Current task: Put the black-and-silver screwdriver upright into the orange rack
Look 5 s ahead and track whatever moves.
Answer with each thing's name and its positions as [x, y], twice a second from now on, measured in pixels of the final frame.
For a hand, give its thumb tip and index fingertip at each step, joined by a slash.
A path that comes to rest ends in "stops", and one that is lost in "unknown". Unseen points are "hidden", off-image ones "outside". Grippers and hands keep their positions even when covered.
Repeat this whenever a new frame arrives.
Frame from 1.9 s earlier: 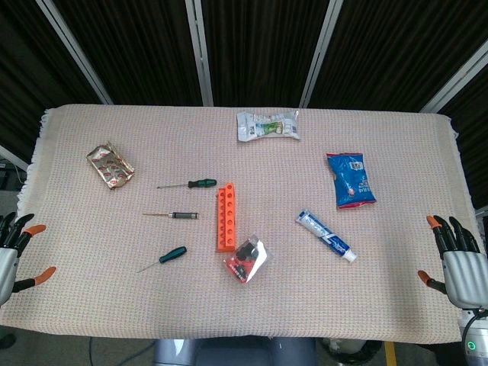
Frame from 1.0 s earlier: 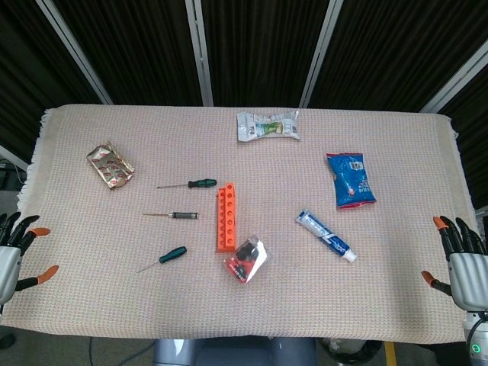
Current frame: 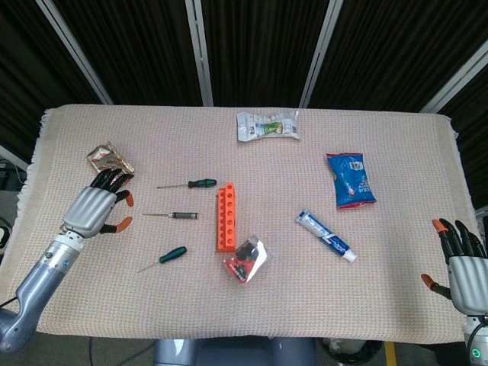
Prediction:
black-and-silver screwdriver: [175, 215] [175, 215] [175, 215] [175, 215] [175, 215] [175, 216] [175, 217] [175, 207] [204, 196] [233, 191] [239, 192]
left robot hand: [130, 218]/[131, 204] [162, 215]/[162, 200] [188, 213]/[187, 204] [191, 216]/[190, 207] [193, 218]/[192, 211] [192, 220]/[190, 213] [192, 220]/[190, 213] [187, 202]/[185, 194] [208, 191]/[207, 182] [233, 186]/[233, 175] [241, 188]/[241, 178]
right robot hand: [422, 275]/[434, 220] [425, 274]/[436, 219] [429, 275]/[442, 220] [434, 278]/[449, 222] [438, 279]/[454, 224] [439, 280]/[457, 225] [441, 280]/[459, 225] [438, 279]/[457, 225] [439, 280]/[458, 225] [441, 281]/[461, 226] [445, 284]/[467, 230]

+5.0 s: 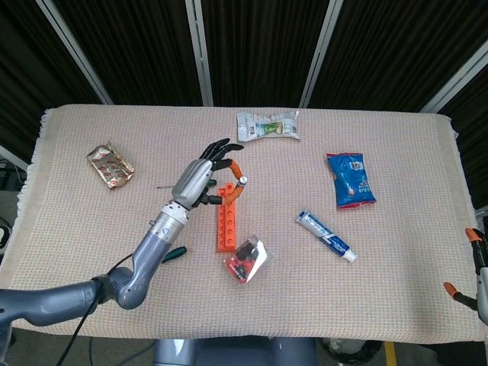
black-and-silver screwdriver: [239, 192] [246, 198] [239, 196] [235, 193] [234, 193] [234, 197] [232, 204] [230, 211] [231, 214] stops
left robot hand: [241, 188]/[241, 178] [248, 193]/[247, 182] [240, 190]/[239, 180] [234, 187]/[233, 177] [233, 187]/[233, 178] [233, 192]/[233, 182] [231, 200]/[230, 190] [229, 208]/[229, 198] [230, 213]/[230, 203] [228, 215]/[228, 205] [228, 216]/[227, 206]

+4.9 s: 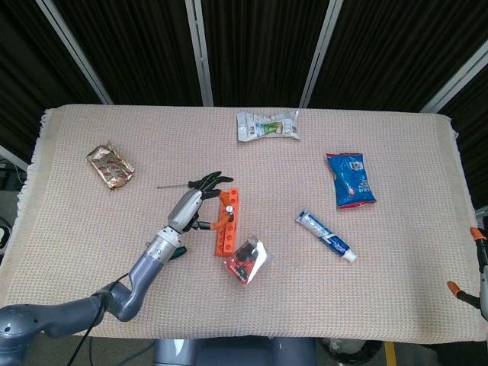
left robot hand: [228, 216]/[227, 206] [226, 214]/[225, 204] [225, 213]/[224, 204] [225, 214]/[224, 204] [222, 212]/[225, 189] [211, 200]/[226, 176] [215, 182]/[236, 180] [232, 180]/[253, 190] [243, 188]/[262, 203] [237, 193]/[256, 210] [230, 197]/[248, 216]

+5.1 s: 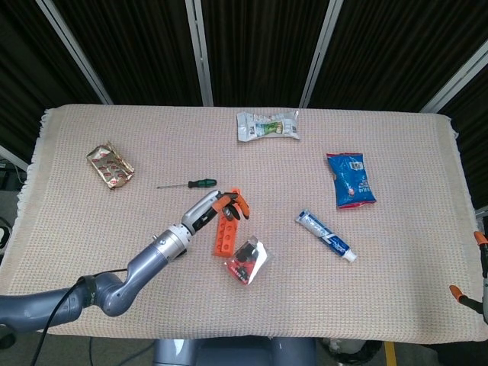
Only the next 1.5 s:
left robot hand: [229, 197]/[247, 217] [227, 197]/[246, 215] [217, 190]/[240, 202] [210, 185]/[236, 192]

